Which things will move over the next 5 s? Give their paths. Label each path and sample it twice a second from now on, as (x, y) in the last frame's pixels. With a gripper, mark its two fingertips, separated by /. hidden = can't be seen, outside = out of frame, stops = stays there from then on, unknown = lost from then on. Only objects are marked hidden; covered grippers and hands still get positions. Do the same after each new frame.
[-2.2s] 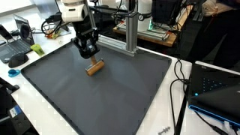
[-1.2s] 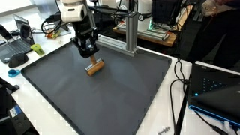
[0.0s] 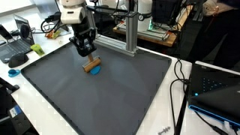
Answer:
wooden roller: (91, 63) (91, 63) (89, 60) (91, 61) (93, 64) (93, 65) (94, 65) (94, 65) (94, 66) (95, 66) (97, 67)
gripper: (85, 52)/(91, 49) (85, 52)/(92, 49) (82, 47)/(89, 44) (84, 48)/(91, 44) (87, 53)/(94, 49) (87, 53)/(94, 49) (87, 53)/(94, 50) (88, 54)/(94, 50) (88, 54)/(95, 50) (89, 54)/(96, 50) (90, 55)/(97, 51)

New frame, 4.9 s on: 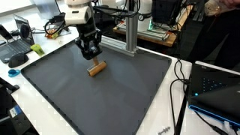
wooden roller: (97, 67) (96, 67) (96, 67) (95, 66) (94, 66) (93, 65) (90, 63) (84, 56) (77, 47) (79, 46) (86, 51)
gripper: (90, 55)/(97, 51) (89, 55)/(96, 51) (89, 54)/(95, 51) (88, 54)/(95, 50) (87, 54)/(94, 50) (86, 53)/(93, 49) (84, 52)/(90, 48) (80, 48)/(87, 45) (67, 30)/(76, 29) (68, 26)/(77, 27) (77, 29)/(84, 31)

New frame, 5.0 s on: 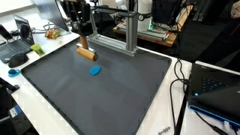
wooden roller: (86, 51) (85, 54) (85, 57) (89, 63) (91, 65) (94, 67) (94, 67) (93, 68) (92, 68) (91, 69) (90, 70)
gripper: (77, 29)/(84, 31) (79, 30)/(85, 33) (78, 39)/(83, 42) (84, 45)/(89, 49) (87, 47)/(91, 51) (89, 50)/(94, 54) (89, 51)/(93, 54) (87, 51)/(92, 55) (87, 52)/(92, 55) stops

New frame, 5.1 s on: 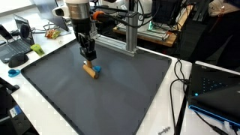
wooden roller: (90, 70) (92, 69) (93, 67) (94, 67) (95, 66) (96, 66) (96, 65) (95, 63) (89, 56) (89, 53) (90, 55)
gripper: (85, 53)/(90, 56) (85, 53)/(90, 56) (87, 51)/(92, 54) (88, 51)/(93, 54) (88, 51)/(94, 53) (89, 50)/(95, 53) (90, 50)/(95, 53) (89, 49)/(95, 52) (81, 38)/(87, 40) (80, 34)/(89, 34) (83, 38)/(92, 36)

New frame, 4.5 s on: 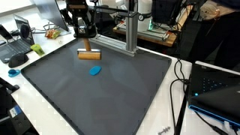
wooden roller: (89, 53) (90, 54) (91, 56) (93, 60) (96, 65) (98, 66) (96, 65) (95, 64) (94, 64) (93, 63) (92, 63)
gripper: (80, 34)/(89, 34) (83, 38)/(92, 36) (84, 39)/(92, 37) (85, 46)/(93, 44) (89, 52)/(96, 49) (91, 53)/(97, 49) (89, 52)/(95, 49) (88, 52)/(94, 48) (88, 52)/(94, 48) (86, 51)/(92, 47) (86, 51)/(92, 48)

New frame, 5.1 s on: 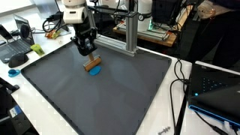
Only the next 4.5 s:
wooden roller: (92, 63) (92, 63) (91, 63) (91, 64) (92, 65) (93, 65) (93, 66) (94, 67) (96, 68) (98, 69)
gripper: (86, 52)/(92, 48) (85, 51)/(92, 48) (84, 51)/(90, 48) (86, 53)/(93, 49) (86, 54)/(92, 50) (87, 54)/(93, 50) (88, 54)/(94, 50) (88, 55)/(94, 51) (89, 55)/(95, 51) (91, 57)/(98, 52)

